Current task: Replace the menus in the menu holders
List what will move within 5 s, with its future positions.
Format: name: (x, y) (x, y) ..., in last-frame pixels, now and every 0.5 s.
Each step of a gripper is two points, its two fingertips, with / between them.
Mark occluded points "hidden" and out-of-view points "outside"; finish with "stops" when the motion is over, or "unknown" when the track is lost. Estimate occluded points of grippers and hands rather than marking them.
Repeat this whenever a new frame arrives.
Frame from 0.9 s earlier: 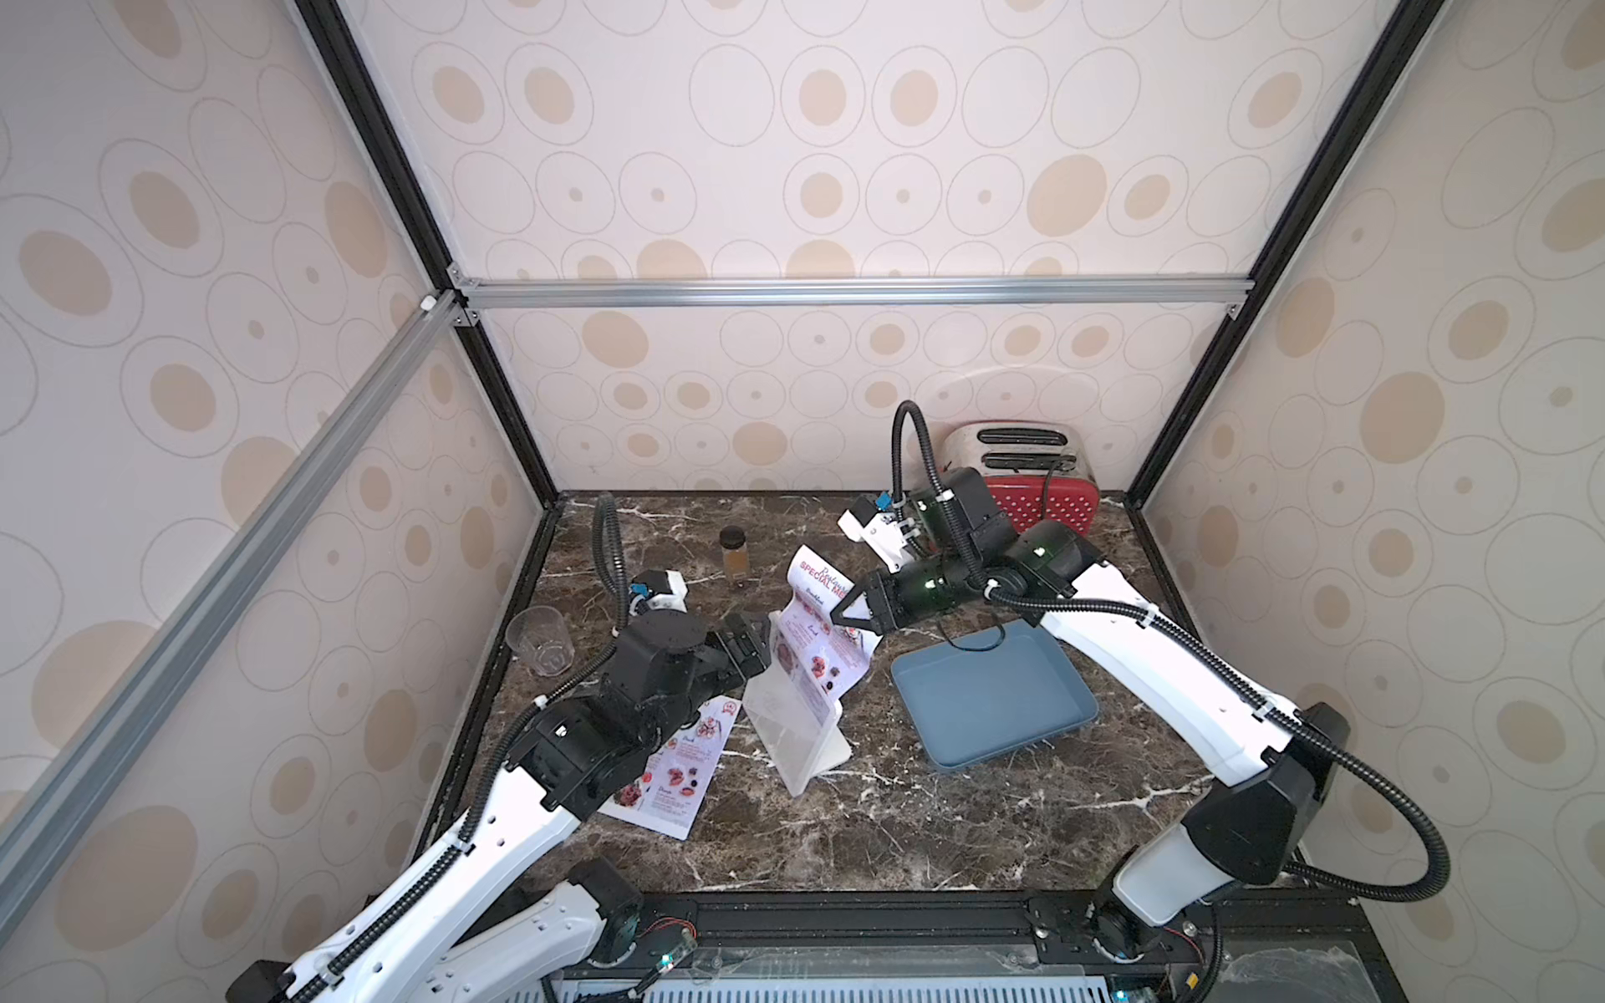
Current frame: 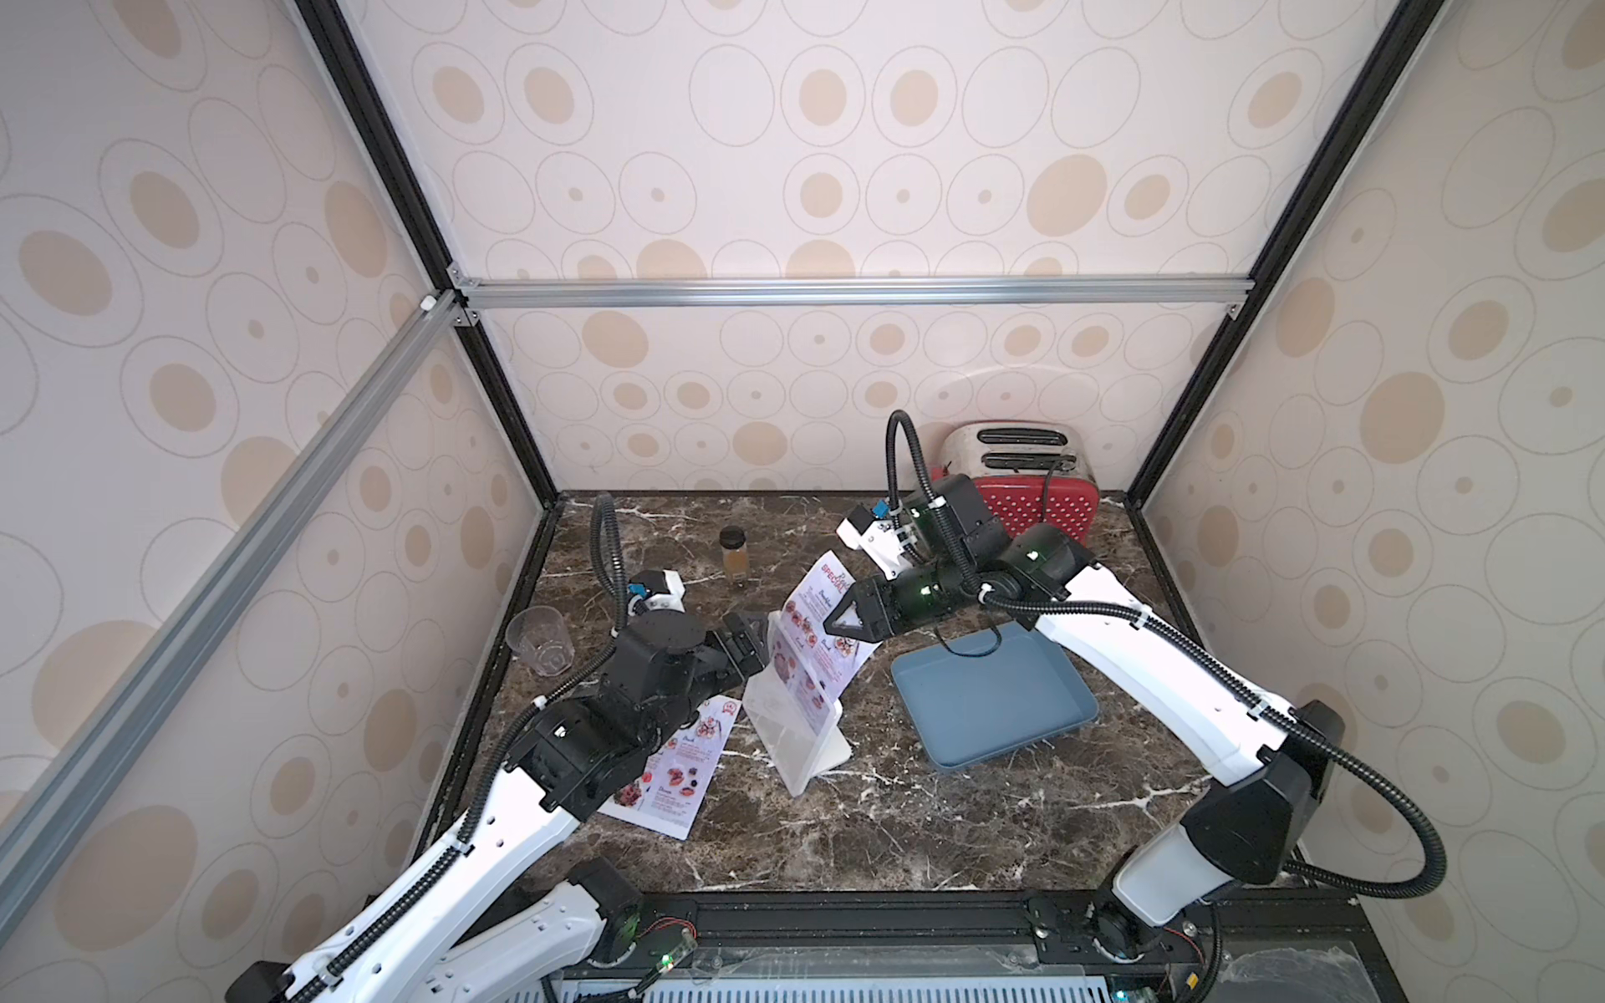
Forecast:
pink printed menu sheet: (820, 639) (824, 639) (814, 654) (810, 664) (810, 662) (811, 663) (812, 664) (805, 674) stops
robot's right gripper: (826, 627)/(844, 622) (836, 606)/(843, 603) (826, 627)/(830, 626) (815, 644)/(821, 642) (818, 614)/(835, 609) (822, 617)/(842, 611) (829, 630)/(838, 628) (817, 639)/(818, 638) (802, 650)/(823, 646) (818, 626)/(834, 625) (820, 643)/(823, 643)

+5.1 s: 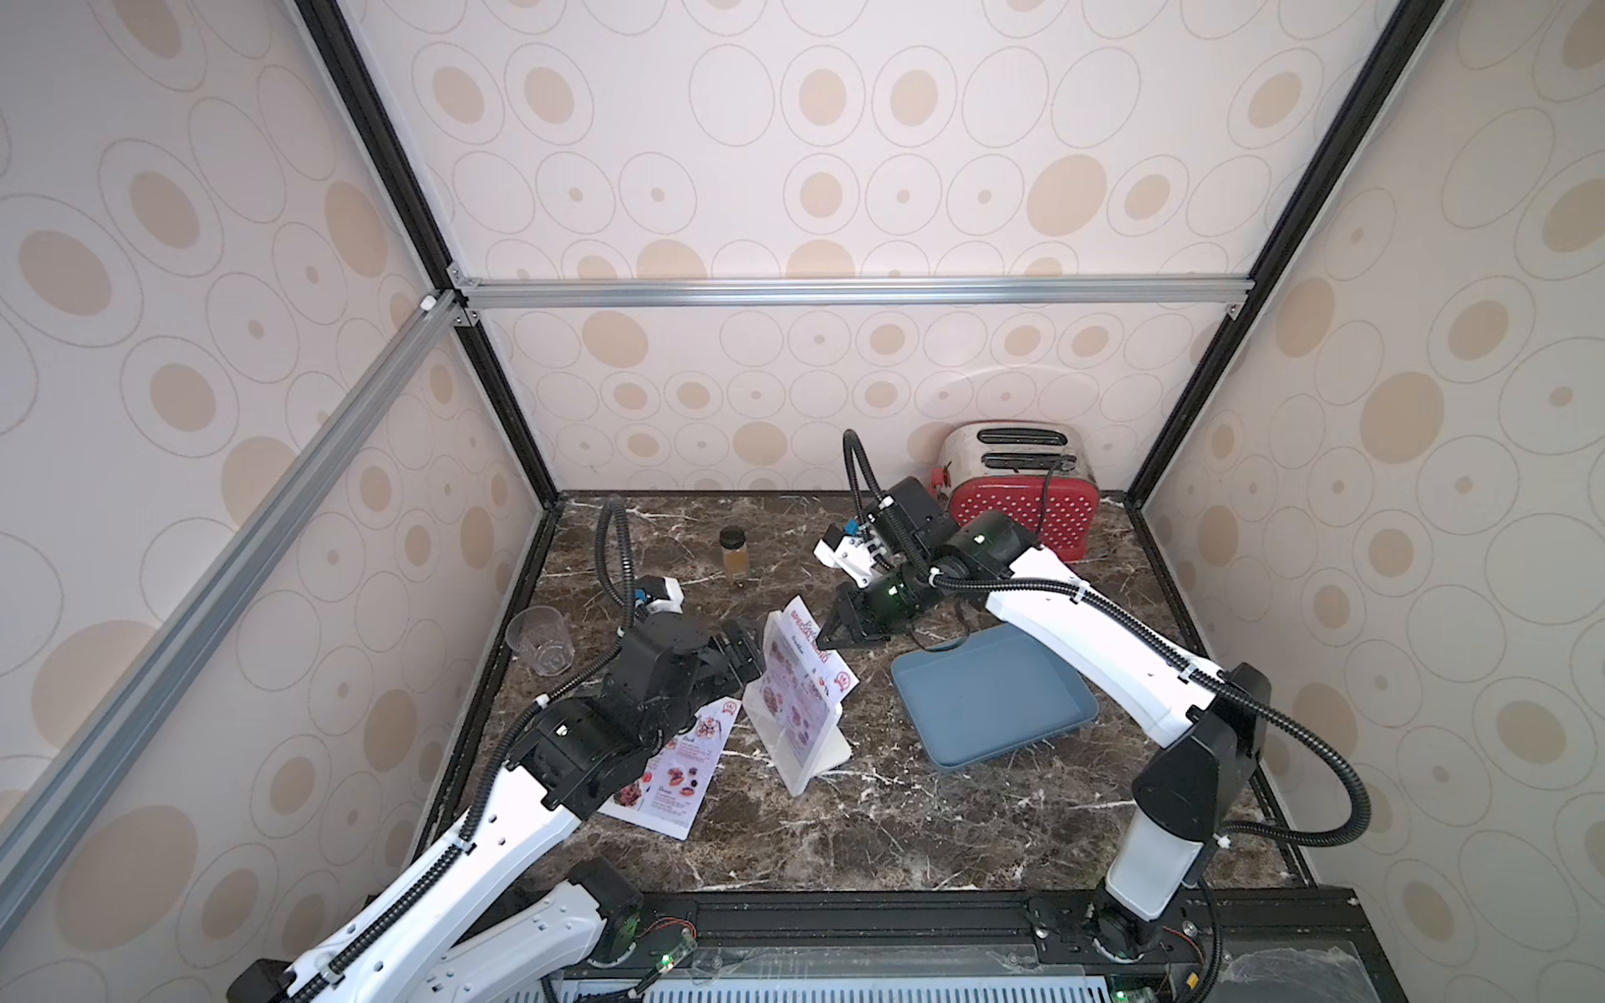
pink printed menu sheet: (802, 680) (795, 702) (795, 697) (795, 699) (793, 706) (792, 706) (790, 705) (784, 711) (804, 719) stops
robot's left gripper: (703, 654)/(758, 627) (703, 654)/(758, 627) (703, 654)/(758, 627) (703, 654)/(758, 627) (703, 654)/(758, 627) (702, 654)/(757, 627) (688, 650)/(743, 622) (678, 653)/(734, 623) (668, 659)/(724, 629) (640, 662)/(706, 628) (583, 642)/(651, 629)
robot's right gripper: (819, 645)/(821, 645) (804, 662)/(809, 661) (810, 646)/(820, 645) (812, 651)/(815, 651) (806, 663)/(807, 663) (831, 686)/(862, 673) (809, 722)/(832, 706) (826, 688)/(830, 684) (839, 689)/(841, 684) (860, 677)/(867, 646) (1036, 660)/(1083, 661)

